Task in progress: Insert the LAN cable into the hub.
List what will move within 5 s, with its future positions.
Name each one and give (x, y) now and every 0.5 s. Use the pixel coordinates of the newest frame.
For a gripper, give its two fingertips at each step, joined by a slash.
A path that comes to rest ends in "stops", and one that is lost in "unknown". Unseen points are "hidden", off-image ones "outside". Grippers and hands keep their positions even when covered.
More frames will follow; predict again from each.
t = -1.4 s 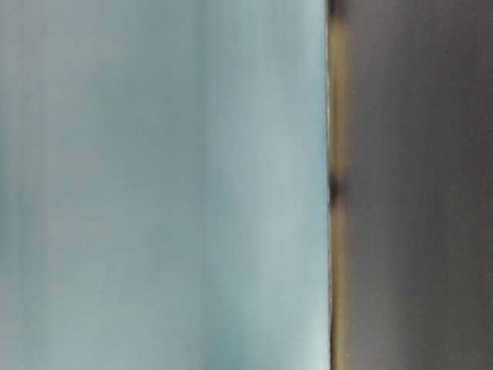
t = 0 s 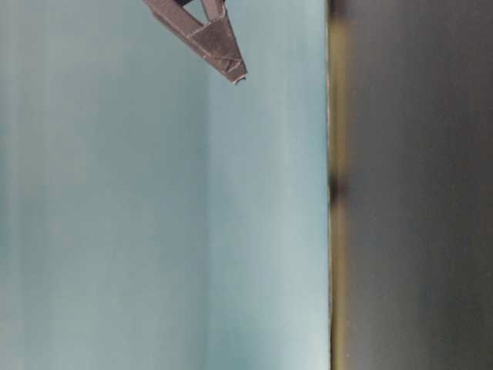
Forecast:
grey hub: hidden hidden hidden hidden (418, 314) (414, 316) (412, 316) (413, 317) (409, 313) (405, 308) (405, 304)
blue LAN cable: hidden hidden hidden hidden hidden hidden hidden (488, 162) (466, 151) (440, 139) (429, 129)
left gripper: outside (488, 307)/(491, 359) (491, 297)/(491, 346) (458, 305)/(468, 334) (422, 317)/(441, 328) (419, 321)/(436, 334) (418, 321)/(434, 334) (418, 322)/(432, 332) (415, 315)/(430, 325) (413, 307)/(426, 315) (414, 299)/(427, 306)
right gripper: (238, 82)/(243, 77) (240, 82)/(247, 77) (240, 82)/(247, 76) (318, 79)/(339, 68) (428, 84)/(467, 72) (482, 116)/(491, 96) (491, 143)/(491, 120) (486, 147)/(491, 136) (462, 172)/(471, 164) (434, 203)/(444, 195) (420, 220)/(432, 213)

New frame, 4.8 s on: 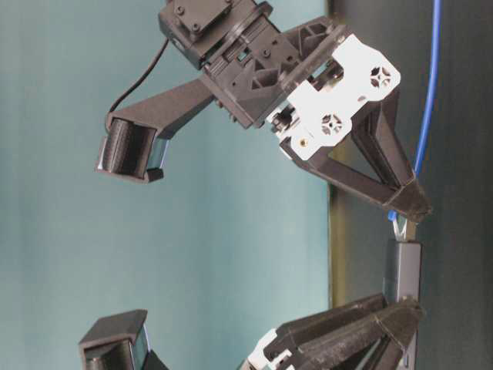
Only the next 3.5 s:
grey hub: (402, 305) (409, 302) (415, 299) (424, 297) (441, 300) (458, 303) hidden hidden
blue LAN cable: (424, 131) (434, 127) (444, 123) (455, 120) (467, 125) (479, 130) hidden hidden
left gripper: (411, 302)/(424, 310) (418, 293)/(432, 302) (426, 285)/(439, 293) (435, 279)/(448, 288) (451, 285)/(464, 294) (468, 292)/(481, 301) (458, 291)/(491, 304) (337, 316)/(365, 342)
right gripper: (417, 220)/(428, 214) (425, 219)/(437, 212) (434, 218)/(445, 210) (435, 208)/(448, 199) (408, 163)/(428, 153) (380, 118)/(407, 107) (372, 106)/(401, 94) (328, 70)/(342, 49)

